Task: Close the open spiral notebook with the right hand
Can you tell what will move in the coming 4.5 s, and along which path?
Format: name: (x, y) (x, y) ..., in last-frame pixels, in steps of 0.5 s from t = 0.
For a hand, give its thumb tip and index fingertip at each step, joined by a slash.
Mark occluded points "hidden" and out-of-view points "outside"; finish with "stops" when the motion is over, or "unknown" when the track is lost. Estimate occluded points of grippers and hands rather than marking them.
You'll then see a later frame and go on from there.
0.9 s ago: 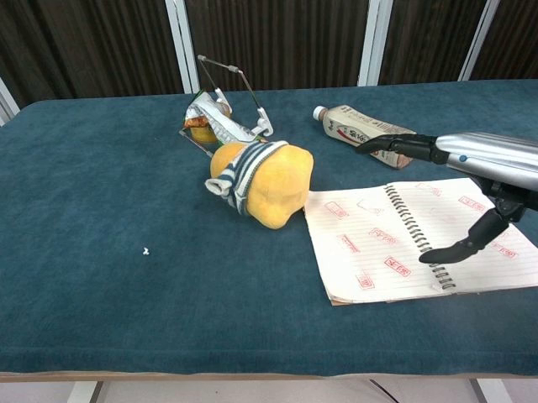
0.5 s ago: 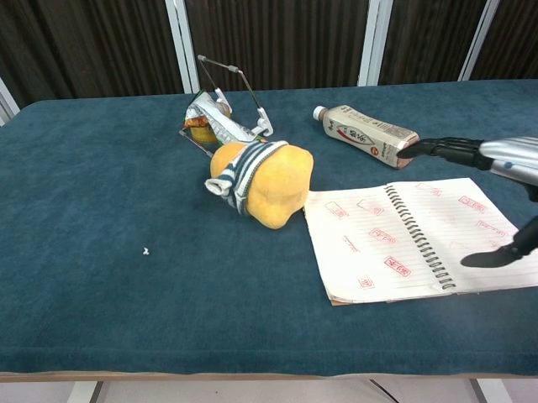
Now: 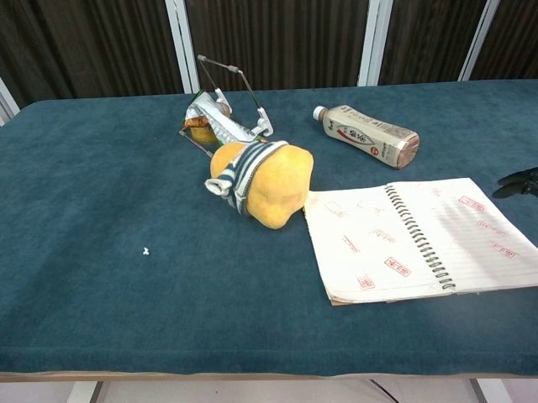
spiral notebook: (423, 239) (423, 239) (422, 239) (421, 236) (418, 230) (431, 222) (393, 216) (370, 220) (368, 226) (368, 226)
five-fingered robot hand: (536, 287)/(493, 196) (522, 288)/(473, 207) (514, 285)/(471, 212) (510, 269)/(478, 205) (506, 243)/(501, 220) (526, 207)/(531, 201) (455, 239)/(435, 242) (411, 256)/(346, 237) (419, 232)/(334, 182) (439, 200)/(374, 144)

